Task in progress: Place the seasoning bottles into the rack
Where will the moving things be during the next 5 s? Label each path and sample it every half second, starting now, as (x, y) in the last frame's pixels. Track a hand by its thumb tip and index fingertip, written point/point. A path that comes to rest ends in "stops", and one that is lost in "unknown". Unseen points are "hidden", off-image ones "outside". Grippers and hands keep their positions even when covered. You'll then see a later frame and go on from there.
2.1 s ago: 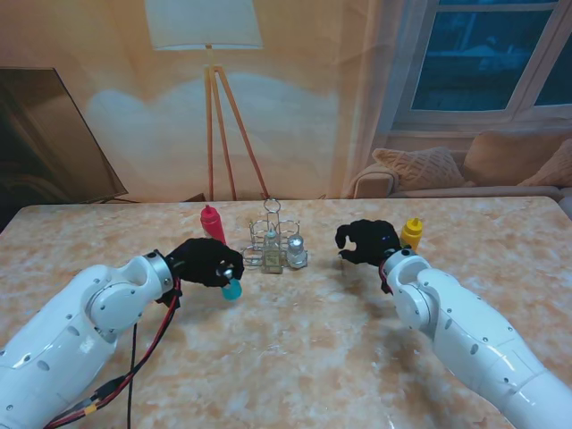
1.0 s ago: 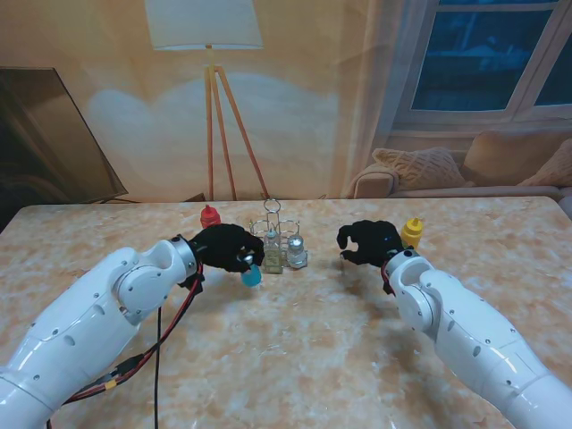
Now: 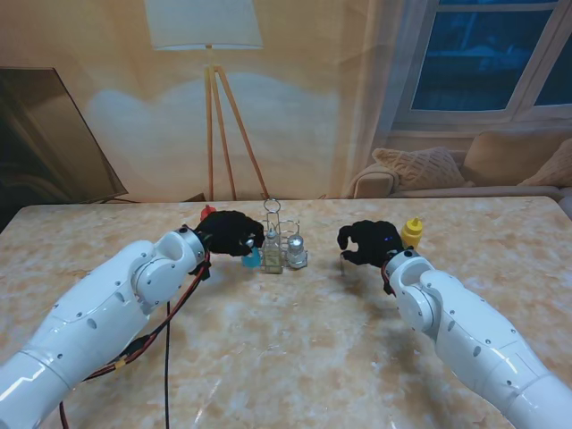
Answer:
left robot hand: (249, 251)/(260, 243) (250, 249)/(260, 241) (251, 246)/(261, 238) (252, 245)/(262, 237) (253, 245)/(263, 236) (253, 246)/(263, 236) (253, 249)/(263, 237) (255, 251)/(264, 236) (254, 250)/(263, 232) (252, 244)/(260, 225) (244, 240)/(254, 219)

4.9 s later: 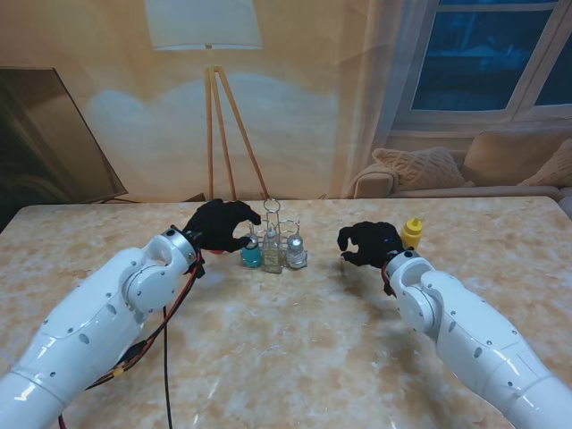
left robot hand: (248, 240)/(258, 221) (232, 238)/(242, 214) (223, 241)/(233, 215) (215, 239)/(231, 212) (209, 232)/(226, 205) (208, 229)/(226, 200) (209, 227)/(228, 201) (208, 229)/(228, 208) (206, 226)/(224, 213) (203, 226)/(221, 215) (202, 228)/(220, 216)
right robot hand: (341, 255)/(343, 248) (341, 255)/(342, 248) (341, 253)/(341, 246) (349, 250)/(349, 244) (351, 249)/(352, 243) (355, 247)/(357, 242) stops

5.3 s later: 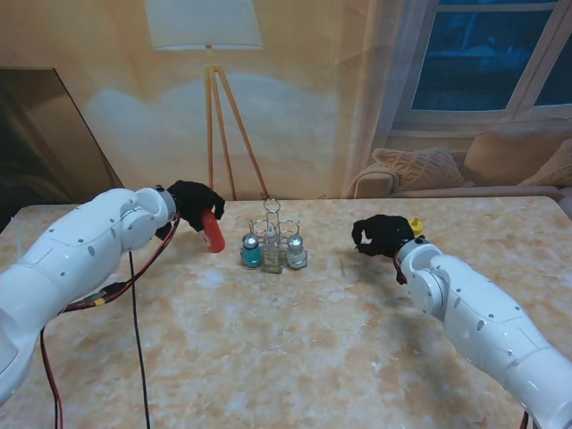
red squeeze bottle: (211, 230) (215, 222) (221, 211) (226, 205) (232, 204) (239, 204) (247, 204) (252, 202) (256, 204) (259, 207) (261, 209)
left robot hand: (202, 229)/(219, 216) (205, 220)/(223, 209) (210, 210)/(230, 200) (214, 203)/(235, 194) (220, 203)/(240, 193) (227, 202)/(248, 193) (234, 202)/(255, 192) (239, 201)/(260, 191) (243, 201)/(263, 192) (247, 203)/(268, 195) (250, 205)/(271, 196)

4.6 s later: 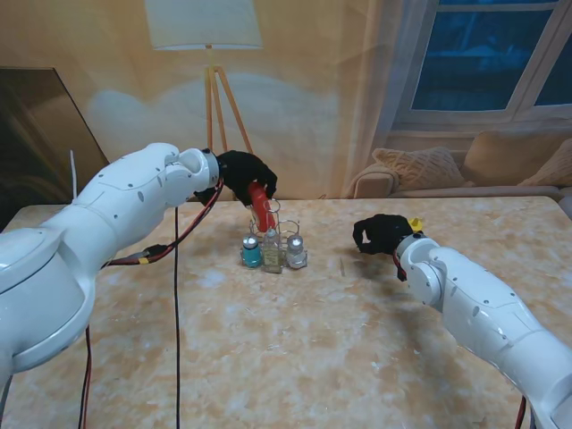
red squeeze bottle: (260, 207) (261, 210) (262, 214) (262, 221) (262, 225) stops
left robot hand: (248, 204)/(269, 196) (251, 205)/(272, 196) (253, 211)/(274, 203) (252, 216)/(274, 207) (258, 218)/(276, 208) (262, 212)/(278, 199) (255, 206)/(270, 187) (227, 215)/(237, 190) (213, 239)/(218, 214) (210, 252)/(212, 228) (211, 257)/(213, 233)
right robot hand: (358, 247)/(359, 242) (358, 247)/(359, 242) (358, 247)/(359, 243) (358, 247)/(358, 243) (357, 248)/(358, 243) (356, 248)/(357, 244) (354, 249)/(355, 245) (351, 253)/(351, 248) stops

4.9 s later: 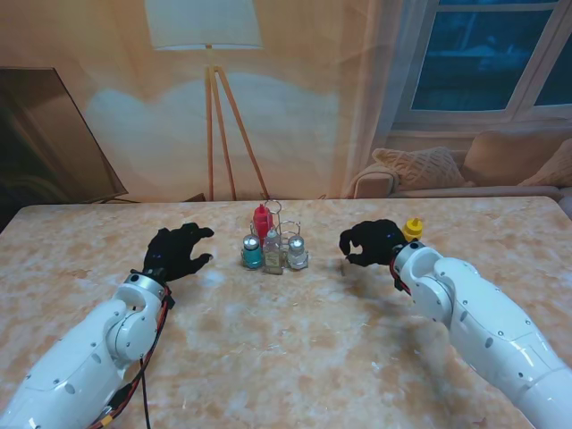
yellow squeeze bottle: (408, 242) (408, 242) (408, 242) (408, 242) (408, 242) (408, 242) (407, 243) (406, 243) (407, 241) (396, 229) (368, 210)
right robot hand: (347, 257)/(346, 253) (366, 245)/(360, 231) (384, 232)/(373, 209) (392, 236)/(382, 208) (399, 243)/(390, 210) (404, 245)/(396, 219) (406, 246)/(398, 229) (404, 248)/(396, 232) (404, 246)/(396, 231) (394, 234)/(385, 219) (367, 215)/(358, 200)

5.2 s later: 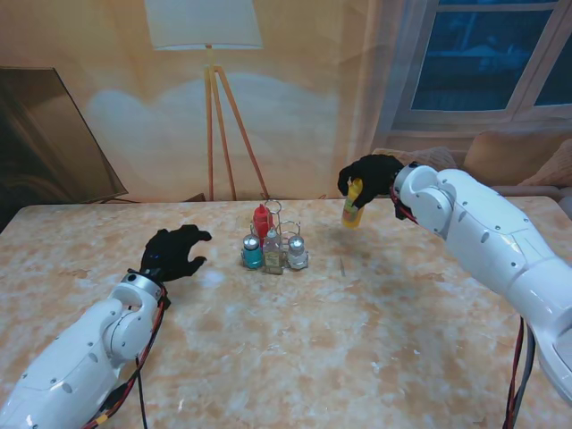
yellow squeeze bottle: (355, 202) (327, 197) (307, 194) (302, 199) (296, 204) (291, 208) (289, 213) (289, 216) (290, 222) (290, 228) (290, 233)
white salt shaker: (297, 252) (297, 252) (297, 252) (297, 252) (297, 252) (297, 252) (297, 254) (296, 257) (295, 261) (294, 265) (293, 265)
right robot hand: (354, 207)/(345, 192) (326, 201)/(317, 186) (307, 198)/(298, 183) (301, 202)/(291, 188) (295, 207)/(285, 193) (291, 211)/(280, 197) (289, 215)/(277, 201) (288, 220)/(275, 206) (287, 227)/(274, 213) (288, 232)/(274, 215) (288, 235)/(275, 222)

